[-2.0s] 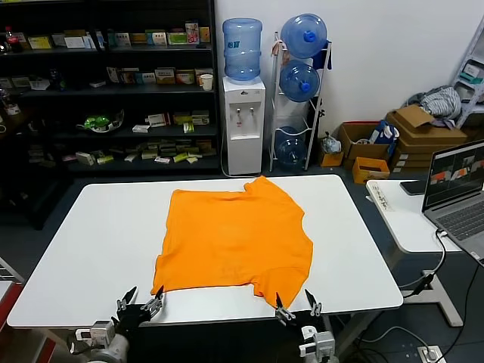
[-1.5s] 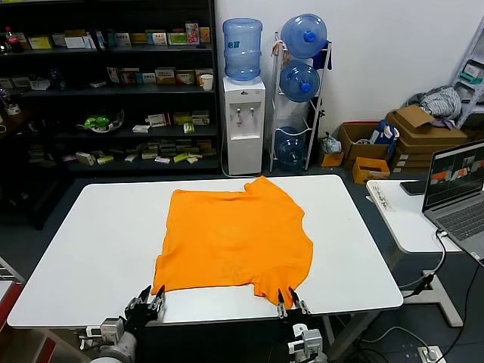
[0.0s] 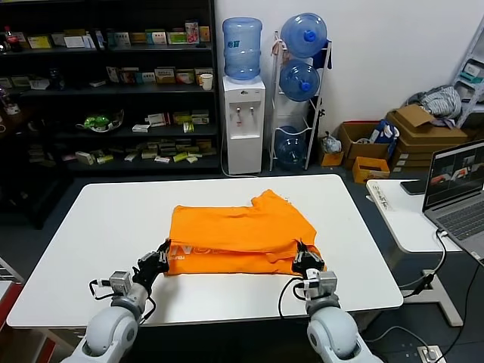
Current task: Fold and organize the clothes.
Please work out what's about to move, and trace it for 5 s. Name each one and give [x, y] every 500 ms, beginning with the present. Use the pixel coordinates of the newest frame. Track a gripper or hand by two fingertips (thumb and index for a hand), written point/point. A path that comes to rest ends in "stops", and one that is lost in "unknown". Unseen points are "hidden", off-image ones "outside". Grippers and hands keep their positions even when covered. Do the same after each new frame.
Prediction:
orange T-shirt: [244, 238] [244, 238] [244, 238] [244, 238] [243, 243] [242, 256] [240, 261] [238, 265] stops
robot's left gripper: [169, 236]/[170, 236] [159, 243]/[173, 244] [149, 263]/[176, 263] [153, 262]/[174, 261] [163, 263]/[168, 263] [153, 281]/[155, 281] [142, 269]/[155, 268] [147, 223]/[172, 221] [156, 228]/[179, 226] [164, 229]/[178, 228] [172, 226]/[174, 226]
robot's right gripper: [298, 237]/[294, 237] [312, 246]/[292, 248] [332, 261]/[305, 261] [326, 263]/[312, 262] [323, 265]/[321, 265] [336, 288]/[333, 288] [340, 253]/[325, 253] [301, 202]/[278, 202] [288, 210]/[266, 211] [277, 217]/[267, 217] [272, 210]/[271, 210]

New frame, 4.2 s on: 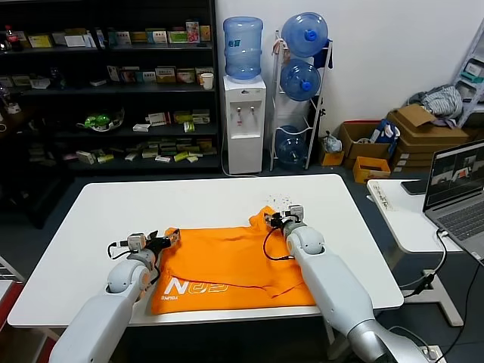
orange T-shirt: [237, 267] [237, 267] [236, 265] [236, 270] [237, 278] [238, 281] [240, 281] [240, 281] [188, 278] [150, 276] [161, 276]
human hand on the left: outside outside outside outside outside outside outside outside outside [337, 74]/[330, 72] [270, 82]/[265, 80]
human hand on the right: outside outside outside outside outside outside outside outside outside [363, 60]/[353, 67] [287, 70]/[280, 75]
robot's left gripper: [158, 229]/[179, 227] [168, 229]/[177, 228] [170, 221]/[171, 221] [168, 232]/[170, 232] [162, 254]/[166, 255] [152, 268]/[172, 269] [154, 277]/[174, 276] [167, 280]/[172, 280] [132, 269]/[134, 269] [60, 250]/[63, 250] [143, 248]/[146, 248]
robot's right gripper: [284, 214]/[266, 215] [273, 217]/[268, 217] [276, 205]/[274, 205] [293, 228]/[291, 228] [308, 258]/[302, 259] [332, 262]/[309, 265] [347, 266]/[317, 267] [352, 266]/[321, 266] [348, 262]/[318, 262] [340, 259]/[311, 259] [343, 265]/[313, 264]

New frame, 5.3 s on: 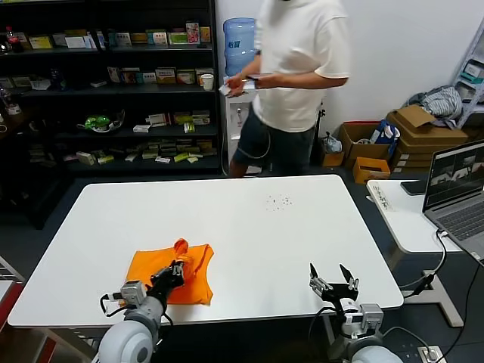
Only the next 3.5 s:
orange T-shirt: [170, 275] [171, 276] [171, 276] [171, 276] [171, 276] [177, 271] [112, 257] [89, 255]
human hand on the left: [228, 90]/[222, 88] [156, 82]/[150, 82] [98, 75]/[92, 77] outside outside outside outside outside
human hand on the right: [256, 76]/[252, 81] [162, 78]/[157, 81] [88, 79]/[81, 81] outside outside outside outside outside
robot's left gripper: [179, 252]/[182, 252] [171, 251]/[186, 249] [119, 258]/[146, 256] [121, 268]/[142, 266] [134, 270]/[140, 269] [142, 252]/[144, 252] [86, 232]/[89, 232] [66, 223]/[69, 224]
robot's right gripper: [343, 265]/[313, 264] [338, 263]/[309, 262] [337, 263]/[308, 261] [339, 263]/[310, 262] [342, 263]/[313, 261] [343, 260]/[313, 258] [347, 249]/[318, 249] [367, 251]/[336, 250]

